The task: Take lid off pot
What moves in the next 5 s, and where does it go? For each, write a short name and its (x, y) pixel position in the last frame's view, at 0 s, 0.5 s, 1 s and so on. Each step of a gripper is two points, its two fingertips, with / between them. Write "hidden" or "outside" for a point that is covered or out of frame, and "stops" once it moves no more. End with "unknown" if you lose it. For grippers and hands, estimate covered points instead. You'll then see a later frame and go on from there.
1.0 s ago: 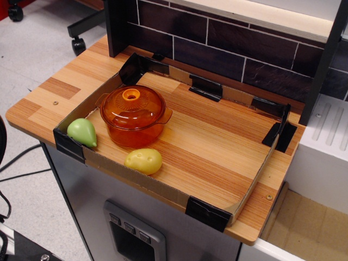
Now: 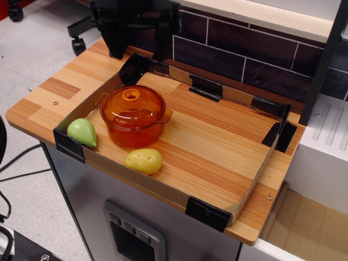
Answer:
orange transparent pot lid: (133, 107) (133, 107) (133, 107) (133, 107) (132, 106) (127, 92) (126, 73) (174, 94) (214, 114) (229, 134) (232, 138)
black robot gripper: (118, 58)/(162, 60) (123, 83)/(165, 89) (116, 95)/(157, 102) (108, 102)/(148, 110) (117, 105)/(138, 109) (111, 91)/(133, 95) (110, 71)/(134, 74) (160, 92)/(184, 95) (203, 112)/(226, 116) (221, 126)/(250, 130) (221, 114)/(263, 120)

